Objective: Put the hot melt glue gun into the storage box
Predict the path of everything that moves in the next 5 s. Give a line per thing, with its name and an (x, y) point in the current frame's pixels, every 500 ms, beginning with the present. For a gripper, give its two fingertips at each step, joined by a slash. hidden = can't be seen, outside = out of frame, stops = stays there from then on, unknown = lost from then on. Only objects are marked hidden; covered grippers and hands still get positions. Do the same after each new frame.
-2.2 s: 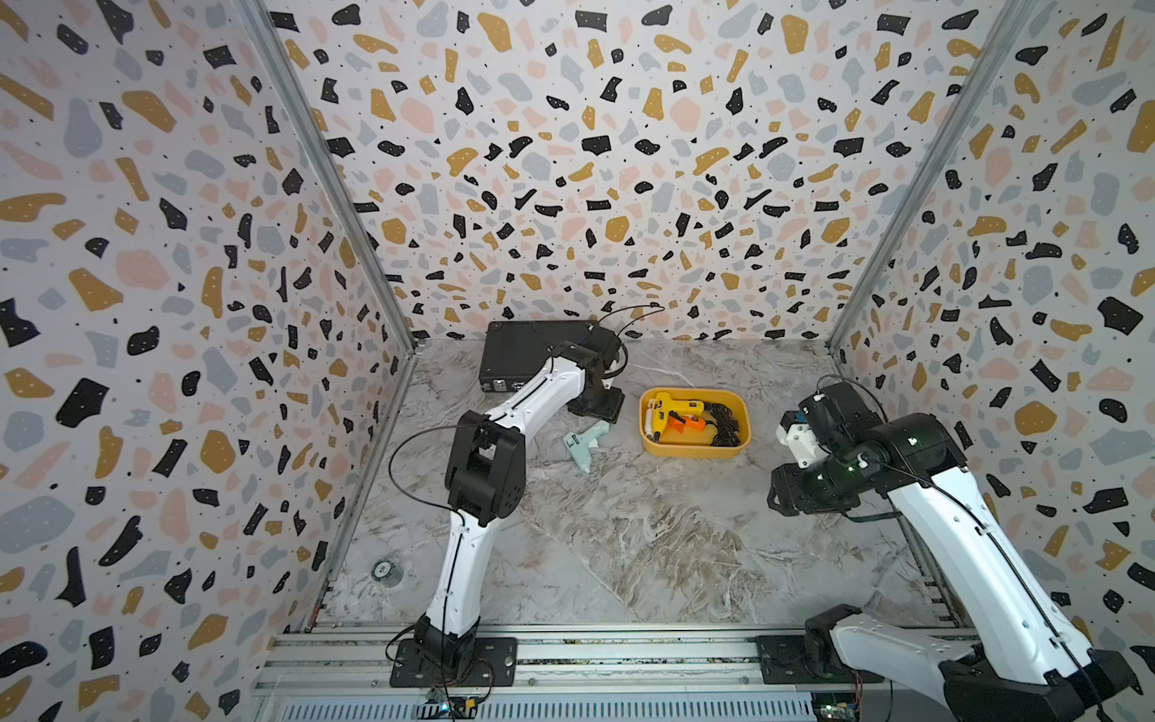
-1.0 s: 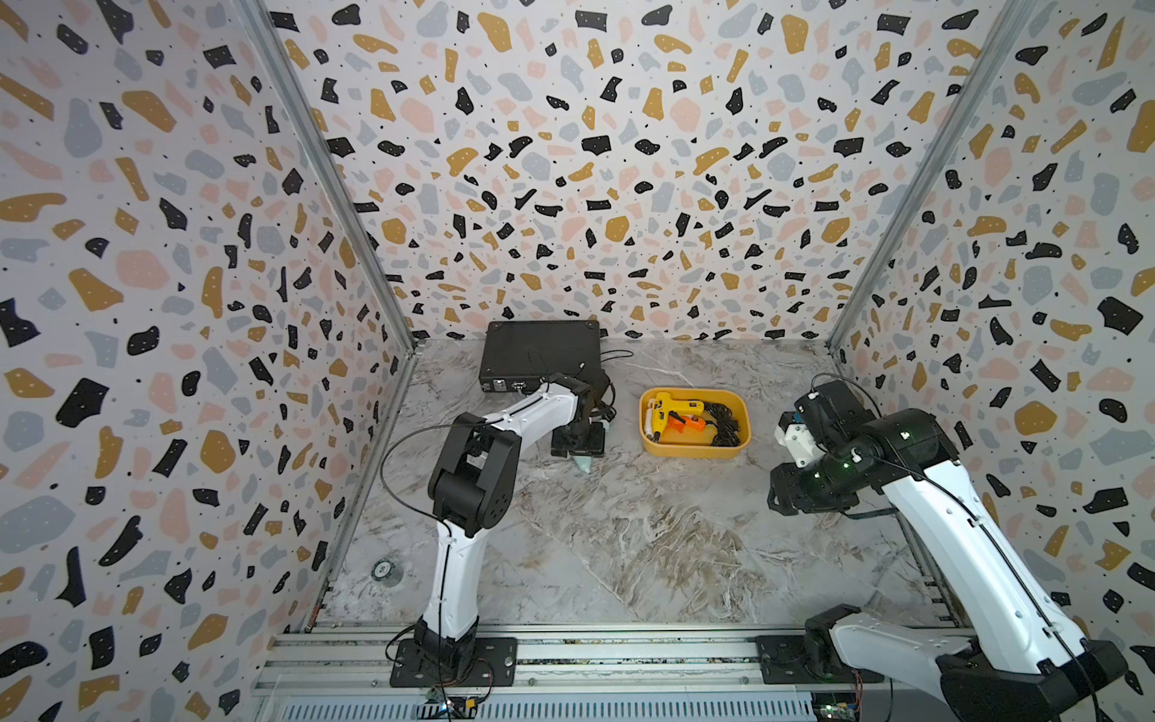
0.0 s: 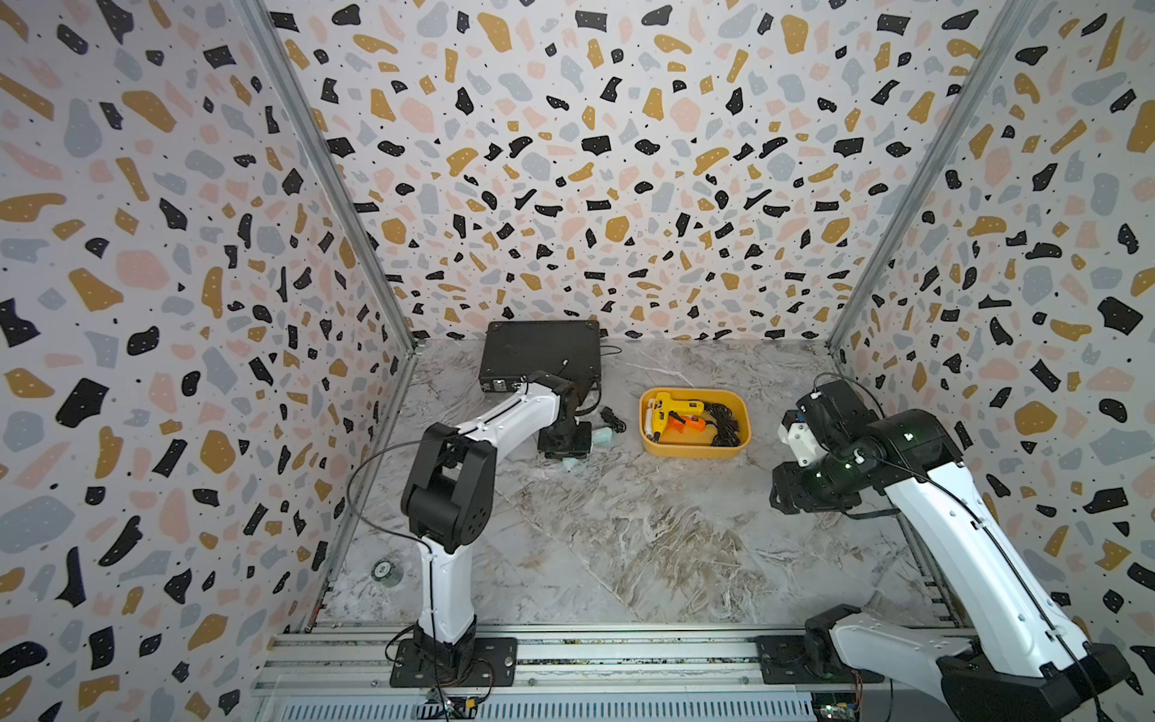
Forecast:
mint green glue gun: (585, 444) (637, 404) (676, 416) (681, 421) (681, 420) (687, 421) (688, 424) (682, 424) (674, 422) stops
robot's left gripper: (563, 458)/(580, 458) (608, 412)/(626, 416) (655, 417)/(670, 423) (659, 426)/(675, 433) (658, 422)/(673, 428) (665, 423)/(680, 430) (667, 427)/(682, 434) (649, 424)/(668, 434) (640, 421)/(670, 438) (629, 396)/(667, 414) (482, 424)/(531, 421)
robot's right gripper: (767, 501)/(796, 502) (776, 502)/(804, 503) (784, 510)/(814, 512) (783, 511)/(813, 513) (780, 518)/(810, 519) (779, 520)/(808, 520) (778, 521)/(808, 520) (778, 521)/(808, 520) (777, 520)/(806, 520) (776, 518)/(806, 518) (768, 471)/(800, 470)

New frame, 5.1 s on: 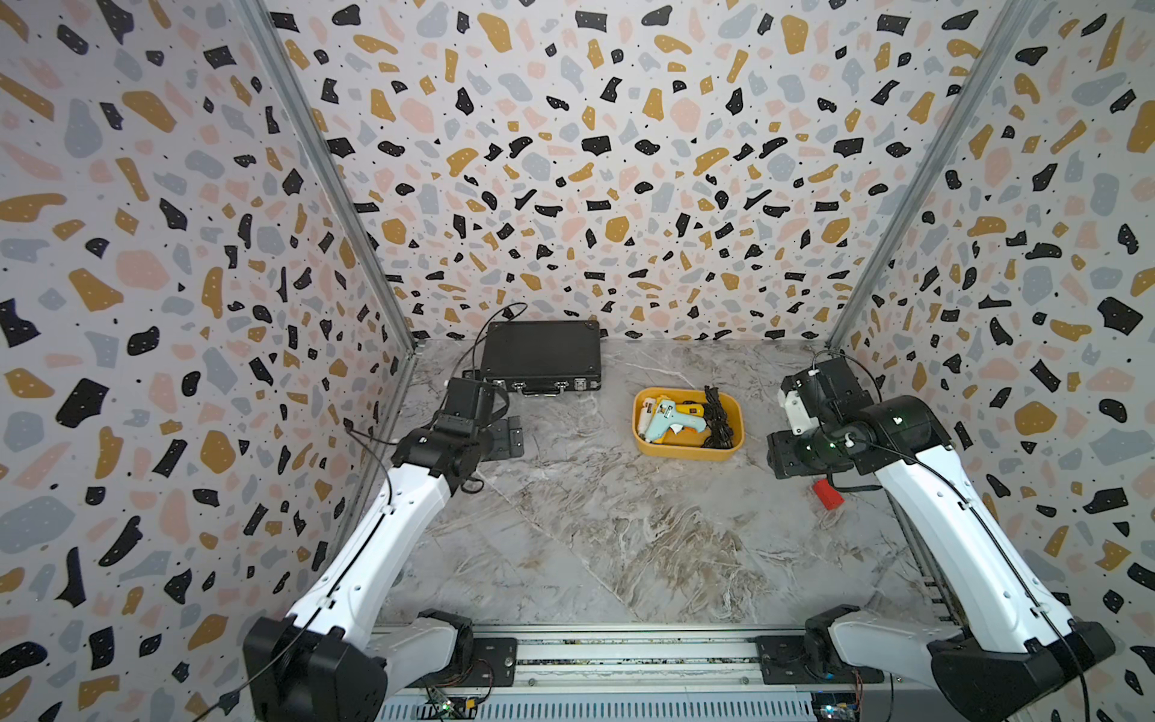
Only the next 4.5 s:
robot's left gripper: (462, 438)/(513, 433) (433, 450)/(486, 446) (427, 464)/(477, 454) (441, 457)/(488, 449) stops
robot's right gripper: (766, 458)/(798, 458) (779, 433)/(828, 430) (773, 439)/(822, 440) (763, 452)/(807, 455) stops

